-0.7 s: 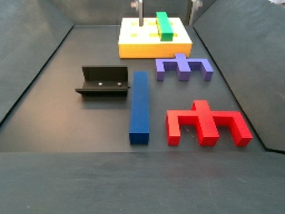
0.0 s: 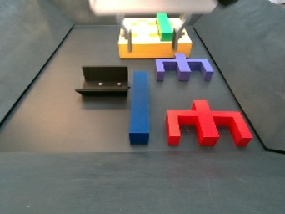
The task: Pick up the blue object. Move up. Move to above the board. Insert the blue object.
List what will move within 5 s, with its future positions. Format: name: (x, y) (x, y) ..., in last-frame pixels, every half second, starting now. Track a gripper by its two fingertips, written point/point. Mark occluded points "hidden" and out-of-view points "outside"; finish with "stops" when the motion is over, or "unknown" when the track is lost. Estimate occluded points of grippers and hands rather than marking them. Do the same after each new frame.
blue rectangular bar: (140, 107) (140, 107) (140, 107) (140, 107) (140, 107) (142, 108) (146, 110) (150, 111) (151, 105) (153, 79) hidden
gripper: (131, 48)/(172, 47) (118, 74)/(156, 73) (118, 85)/(156, 85) (121, 96)/(157, 96) (123, 100)/(158, 100) (133, 100)/(149, 100) (137, 102)/(152, 102) (140, 103)/(156, 103) (140, 102)/(155, 101) (139, 78)/(157, 78) (141, 4)/(166, 4)

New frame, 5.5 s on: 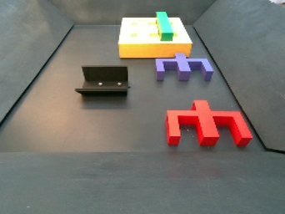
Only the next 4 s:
blue rectangular bar: hidden hidden hidden hidden hidden hidden (142, 16) (143, 24) (143, 26)
gripper: outside outside outside outside outside outside (136, 15)/(147, 15) (137, 21)/(147, 21) (137, 25)/(147, 24)

